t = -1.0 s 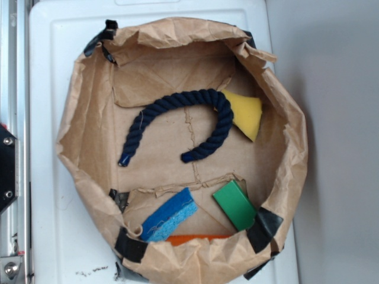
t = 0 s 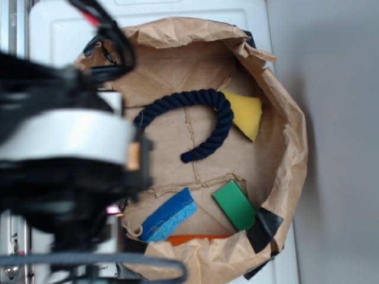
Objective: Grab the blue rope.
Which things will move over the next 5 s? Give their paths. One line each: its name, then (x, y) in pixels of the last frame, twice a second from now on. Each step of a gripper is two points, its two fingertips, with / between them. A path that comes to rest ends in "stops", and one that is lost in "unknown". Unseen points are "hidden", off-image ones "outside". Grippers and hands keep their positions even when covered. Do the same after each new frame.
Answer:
dark blue rope: (181, 121) (181, 121) (181, 121) (181, 121) (181, 121) (180, 124) (180, 129) (180, 134) (177, 138) stops
yellow sponge: (244, 113) (244, 113) (244, 113) (244, 113) (244, 113) (245, 116) (248, 121) (250, 125) (249, 127) stops
robot's right gripper: (108, 138)/(102, 223) (171, 125)/(164, 197) (171, 126)/(164, 197) (175, 106)/(169, 171) (181, 82)/(175, 139) (192, 100)/(188, 150) (196, 112)/(193, 155) (193, 126)/(190, 151) (177, 135)/(175, 149) (168, 131)/(166, 146) (174, 112)/(166, 151)

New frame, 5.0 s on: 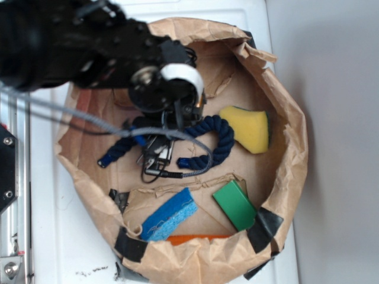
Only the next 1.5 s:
dark blue rope: (176, 140) (177, 138) (182, 127) (182, 128)
yellow sponge: (249, 128) (250, 127) (254, 122) (255, 123)
robot's right gripper: (174, 112)/(166, 151) (181, 108)/(169, 152) (184, 117)/(180, 139) (185, 123)/(183, 140)

